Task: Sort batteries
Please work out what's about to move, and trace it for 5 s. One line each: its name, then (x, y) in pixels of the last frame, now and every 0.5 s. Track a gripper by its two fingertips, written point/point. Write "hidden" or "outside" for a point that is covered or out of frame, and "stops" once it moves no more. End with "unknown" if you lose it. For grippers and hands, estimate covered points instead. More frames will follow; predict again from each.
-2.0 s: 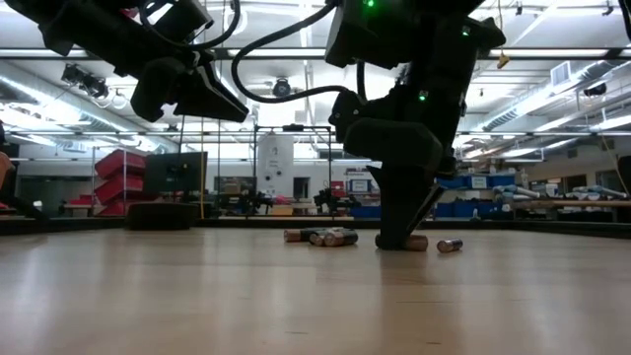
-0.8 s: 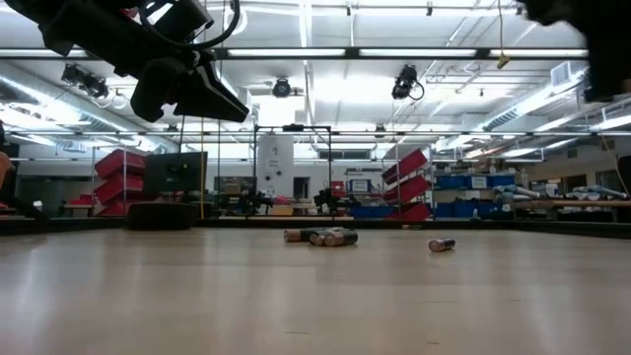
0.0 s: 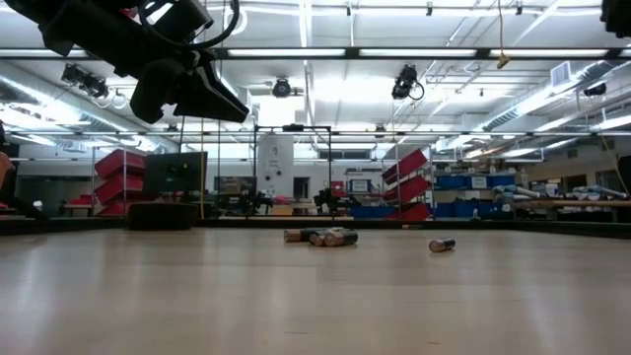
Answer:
black and copper battery: (442, 245) (442, 245) (442, 245) (442, 245) (439, 245) (438, 245) (443, 225) hidden hidden hidden hidden
robot's right gripper: outside (542, 118)/(556, 126) (428, 96)/(422, 100) (421, 189)/(411, 187) (461, 245)/(444, 237) (455, 260)/(446, 257) (449, 254)/(449, 254) (492, 161)/(492, 161) outside outside (460, 114)/(469, 122)

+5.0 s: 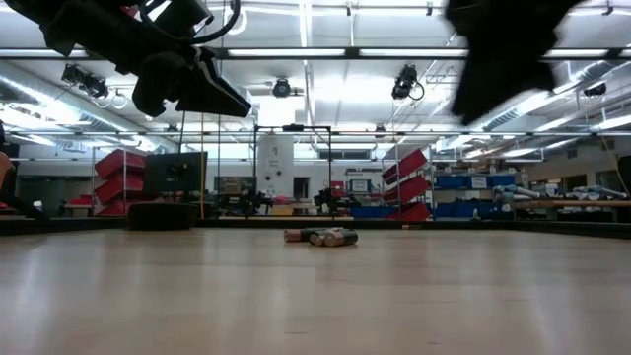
black and copper battery: (341, 239) (341, 239) (341, 239) (341, 239) (337, 239) (333, 239) (327, 239) (320, 239) (316, 240) (323, 220) hidden
thin black and copper battery: (328, 240) (328, 240) (328, 240) (328, 240) (320, 240) (317, 240) (315, 240) (313, 240) hidden (313, 240) (313, 240)
black and copper battery: (327, 237) (327, 237) (327, 237) (327, 237) (319, 237) stops
robot's right gripper: (460, 114)/(469, 122) (341, 179)/(343, 180) (337, 217)/(336, 215) (344, 222)/(343, 218) (351, 252)/(349, 245) (344, 249)/(344, 244) (345, 249)/(344, 245) (322, 235)/(321, 231) (320, 252)/(319, 246) (320, 251)/(320, 251) (412, 151)/(413, 153)

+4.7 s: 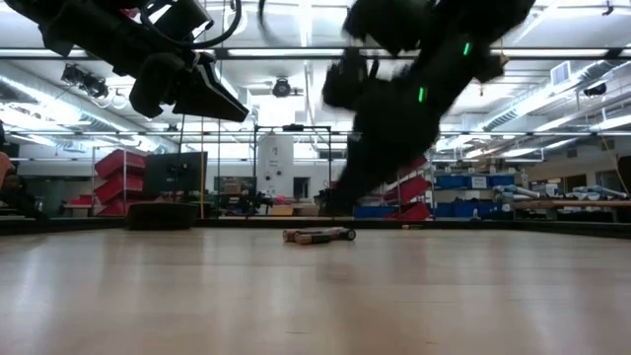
robot's right gripper: (327, 218)/(327, 218) (559, 114)/(561, 117) outside outside outside outside (424, 108)/(428, 112) (331, 192)/(337, 193) (353, 193)/(355, 191) (348, 197)/(356, 196) (348, 211)/(363, 210)

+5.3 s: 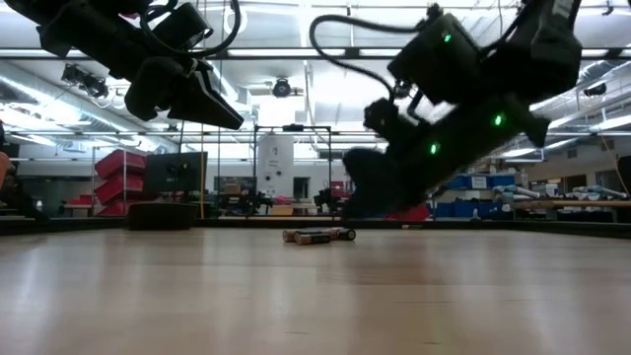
thin black and copper battery: (313, 240) (313, 240) (313, 240) (317, 240) (327, 240) (335, 241) stops
black and copper battery: (303, 236) (301, 236) (300, 236) (261, 238) stops
black and copper battery: (343, 235) (339, 234) (335, 233) (338, 230) (359, 228) (379, 226) (390, 226) stops
black and copper battery: hidden hidden hidden (302, 228) (314, 227) (321, 226) stops
black and copper battery: hidden hidden hidden hidden hidden (159, 237) (118, 237) (104, 237) (104, 237) (119, 237) (123, 237)
robot's left gripper: (242, 122)/(239, 126) (242, 121)/(240, 124) (242, 121)/(240, 125) (242, 121)/(240, 125) (242, 121)/(239, 125) (238, 128)/(235, 130) (153, 176)/(141, 179) (74, 190)/(79, 191) (96, 197)/(113, 193) (61, 229)/(81, 231) (66, 235)/(87, 234)
robot's right gripper: (343, 217)/(356, 215) (339, 235)/(352, 231) (344, 239)/(351, 238) (347, 235)/(348, 235) (344, 184)/(344, 184) (326, 137)/(326, 137) (316, 127)/(316, 127) (316, 126)/(316, 126) (319, 130)/(319, 130) stops

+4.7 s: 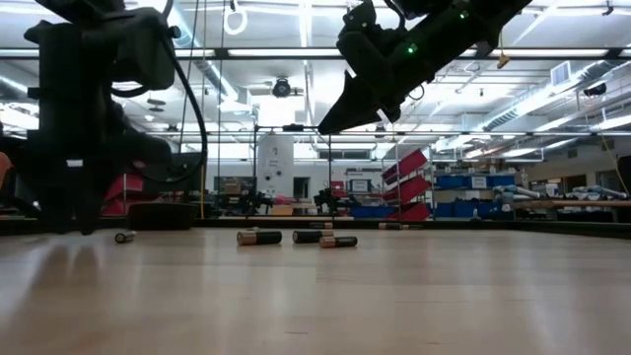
black and copper battery: (125, 237) (122, 237) (118, 237) (117, 237) (117, 237) (117, 237) (117, 237) (117, 237) (114, 237) (135, 205) (174, 153)
robot's left gripper: (61, 233)/(83, 234) (57, 235)/(77, 235) (57, 227)/(78, 227) (155, 181)/(169, 176) (145, 184)/(160, 179) (123, 188)/(155, 182) (99, 208)/(135, 210) (88, 238)/(125, 245) (100, 241)/(121, 245) (105, 244)/(107, 244) (151, 186)/(151, 186)

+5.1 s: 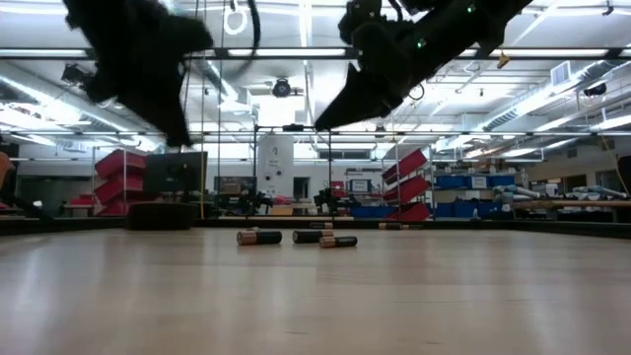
robot's left gripper: (179, 151)/(180, 151) outside outside outside outside outside outside (278, 5)/outside (277, 10)/(291, 5) (277, 14)/(290, 8) (300, 89)/(309, 82)
robot's right gripper: (317, 129)/(317, 129) outside outside outside outside outside outside (617, 77)/(616, 80) outside outside (568, 46)/(567, 53)

